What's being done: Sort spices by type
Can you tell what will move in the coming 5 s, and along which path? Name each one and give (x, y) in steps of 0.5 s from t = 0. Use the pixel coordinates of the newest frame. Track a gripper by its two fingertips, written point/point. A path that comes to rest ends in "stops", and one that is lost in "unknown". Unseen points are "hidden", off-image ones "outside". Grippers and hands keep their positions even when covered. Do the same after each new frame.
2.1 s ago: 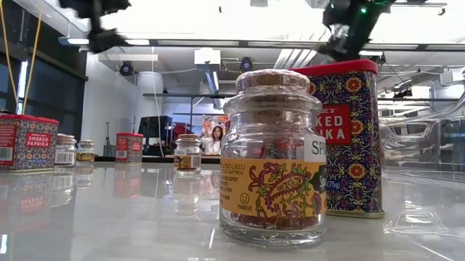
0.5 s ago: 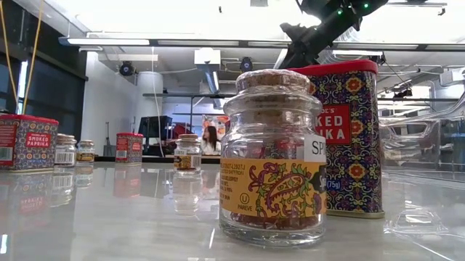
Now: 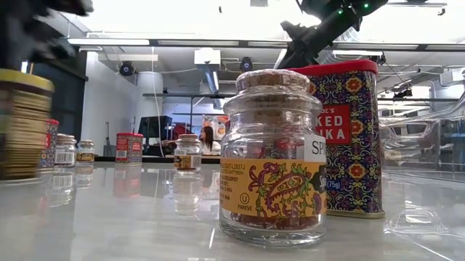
spice jar with yellow lid: (20, 126) (151, 140) hidden hidden hidden hidden hidden hidden hidden hidden (212, 159)
robot's left gripper: (6, 89)/(6, 89) (148, 112)/(148, 112) (207, 123)/(207, 123) (247, 92)/(247, 92) (206, 88)/(206, 88) (223, 102)/(223, 102) (242, 128)/(242, 128) (255, 140)/(255, 140) (253, 144)/(253, 144) (229, 165)/(229, 165) (217, 135)/(217, 135)
robot's right gripper: (276, 72)/(276, 72) (273, 69)/(273, 69) (259, 52)/(259, 52) (252, 31)/(252, 31) (260, 37)/(260, 37) (309, 110)/(309, 110) (311, 151)/(311, 151) (302, 159)/(302, 159) (289, 159)/(289, 159) (264, 146)/(264, 146) (262, 125)/(262, 125)

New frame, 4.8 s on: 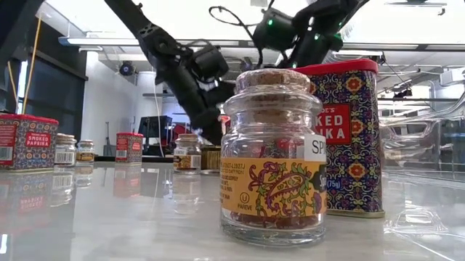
spice jar with yellow lid: (212, 159) (212, 159) (212, 159) (212, 159) (212, 159) (211, 159) (212, 153) (212, 135) (214, 110) (216, 85) (218, 59)
robot's left gripper: (229, 152)/(229, 152) (205, 130)/(205, 130) (200, 135)/(200, 135) (208, 126)/(207, 125) (210, 136)/(205, 133) (208, 158)/(201, 156) (212, 162)/(207, 162) (207, 150)/(202, 150) (208, 83)/(209, 78) (206, 73)/(207, 68) (204, 65)/(206, 62)
robot's right gripper: (263, 139)/(263, 139) (257, 122)/(258, 123) (241, 106)/(252, 120) (241, 106)/(253, 121) (241, 106)/(253, 121) (241, 107)/(254, 121) (241, 108)/(254, 121) (241, 101)/(254, 116) (242, 62)/(253, 80) (234, 37)/(240, 58) (235, 41)/(242, 61)

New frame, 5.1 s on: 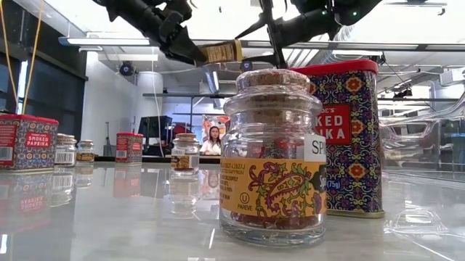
spice jar with yellow lid: (219, 52) (222, 45) (222, 43) (224, 40) (227, 35) (229, 35) (228, 34) (237, 46) hidden (371, 96) (372, 122)
robot's left gripper: (204, 64)/(205, 60) (209, 59)/(210, 56) (209, 60)/(209, 58) (209, 58)/(211, 57) (212, 55)/(212, 53) (215, 54)/(215, 51) (216, 53)/(216, 49) (199, 48)/(198, 40) (189, 21)/(191, 8) (192, 12)/outside (186, 30)/(187, 10)
robot's right gripper: (235, 40)/(241, 60) (231, 28)/(236, 51) (231, 23)/(235, 46) (229, 14)/(233, 41) (229, 17)/(234, 46) (228, 13)/(233, 43) (228, 20)/(232, 41) (238, 31)/(243, 51) (316, 79)/(330, 89) (363, 99)/(379, 101) (367, 123)/(382, 123)

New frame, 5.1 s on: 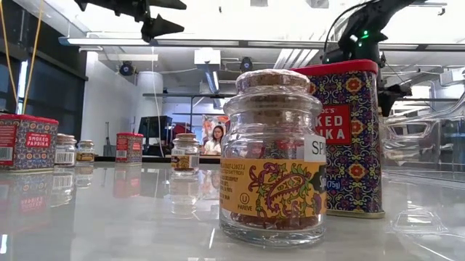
spice jar with yellow lid: (372, 127) (373, 134) (375, 138) stops
smoked paprika tin with red lid: hidden hidden hidden hidden hidden hidden hidden hidden hidden (361, 76) (411, 84)
robot's left gripper: (185, 29)/(186, 9) (183, 32)/(186, 14) (183, 33)/(186, 15) (183, 33)/(186, 15) (177, 25)/(179, 5) (160, 29)/(162, 9) (160, 30)/(162, 9) (160, 30)/(163, 10) (160, 31)/(162, 11) (165, 38)/(168, 19) (193, 35)/(194, 14)
robot's right gripper: (366, 126)/(382, 126) (360, 130)/(380, 130) (370, 129)/(391, 128) (366, 116)/(388, 117) (307, 62)/(321, 76) (254, 83)/(266, 100) (247, 123)/(261, 129) (249, 139)/(261, 143) (253, 141)/(263, 144) (304, 82)/(316, 89) (410, 75)/(436, 79)

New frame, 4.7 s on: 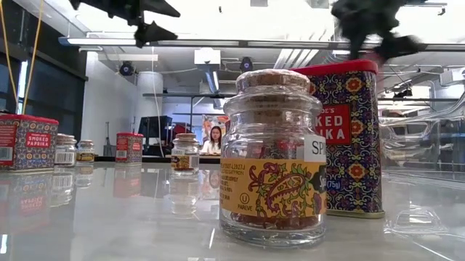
smoked paprika tin with red lid: (361, 76) (444, 88) (459, 128) (451, 139) (443, 146) (441, 146) (444, 146) (450, 146) (454, 147) stops
robot's left gripper: (178, 37)/(180, 17) (194, 37)/(195, 15) (194, 37)/(195, 15) (194, 37)/(195, 15) (194, 37)/(195, 14) (194, 35)/(194, 12) (193, 37)/(194, 14) (193, 37)/(194, 14) (193, 37)/(194, 14) (187, 37)/(188, 14) (141, 109)/(156, 107)
robot's right gripper: (350, 70)/(367, 79) (437, 82)/(464, 81) (456, 124)/outside (449, 128)/outside (437, 131)/outside (408, 88)/(435, 90) (429, 132)/(430, 132) (430, 142)/(430, 142) (435, 140)/(435, 140) (379, 97)/(379, 97) (300, 63)/(300, 63)

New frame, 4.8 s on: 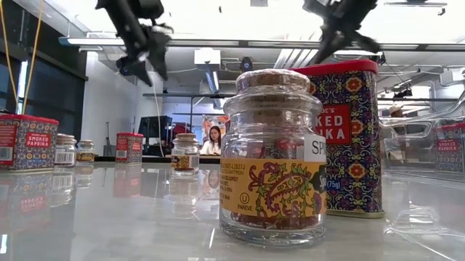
smoked paprika tin with red lid: (129, 148) (131, 148) (133, 148) (196, 148) hidden hidden hidden hidden hidden hidden hidden
robot's left gripper: (152, 86)/(165, 81) (133, 122)/(147, 122) (133, 135)/(133, 135) (190, 139)/(190, 139) (259, 123)/(259, 123) (210, 48)/(210, 48) (155, 14)/(155, 14) (149, 20)/(149, 20) stops
robot's right gripper: (315, 65)/(315, 65) (294, 72)/(294, 72) (292, 77)/(292, 77) (294, 67)/(294, 67) (288, 59)/(288, 59) (261, 33)/(261, 34) (246, 87)/(247, 97) (259, 125)/(253, 128) (243, 120)/(241, 123) (251, 121)/(248, 126) (254, 123)/(250, 129)

